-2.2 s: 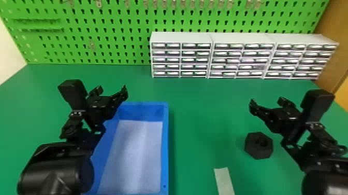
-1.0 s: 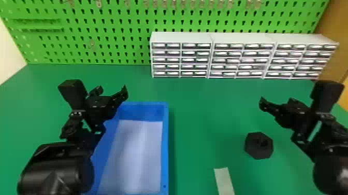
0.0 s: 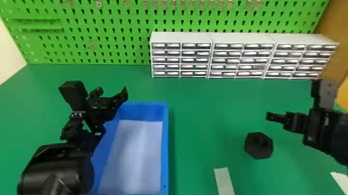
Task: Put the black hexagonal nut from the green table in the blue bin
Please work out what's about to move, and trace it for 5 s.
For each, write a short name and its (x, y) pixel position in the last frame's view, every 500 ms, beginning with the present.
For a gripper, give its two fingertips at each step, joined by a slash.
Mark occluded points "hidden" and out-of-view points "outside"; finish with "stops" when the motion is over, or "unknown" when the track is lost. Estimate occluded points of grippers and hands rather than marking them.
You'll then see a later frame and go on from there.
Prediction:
black hexagonal nut: (259, 145) (259, 145) (259, 145) (259, 145) (259, 145) (262, 145) (263, 142) (260, 130) (257, 118) (252, 106) (245, 93)
robot's right gripper: (267, 115)/(293, 119) (273, 126)/(299, 132) (272, 138)/(299, 144) (268, 142)/(293, 149) (265, 141)/(289, 147) (266, 144)/(276, 146) (267, 143)/(273, 145) (264, 138)/(269, 139) (262, 122)/(266, 123) (259, 104)/(263, 104) (250, 91)/(254, 91)

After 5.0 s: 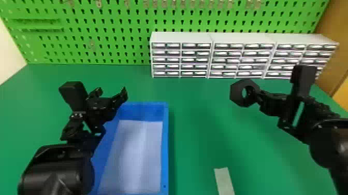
black hexagonal nut: (245, 93) (229, 90) (212, 87) (187, 91) (162, 100) (148, 112) (142, 120) (144, 121) (147, 123) (151, 126) (151, 126)
robot's right gripper: (250, 91)/(254, 91) (235, 88)/(239, 87) (217, 84)/(220, 84) (191, 84)/(194, 83) (166, 97)/(170, 96) (151, 110)/(154, 109) (145, 118)/(149, 117) (143, 118)/(153, 114) (147, 115)/(165, 108) (166, 100)/(184, 95) (199, 88)/(218, 85)

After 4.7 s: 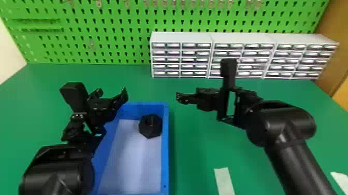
robot's right gripper: (177, 95)/(195, 90) (215, 85)/(236, 84) (249, 88)/(274, 89) (263, 99)/(290, 98) (270, 114)/(301, 112) (267, 117)/(298, 115) (264, 115)/(295, 112) (264, 113)/(295, 110) stops

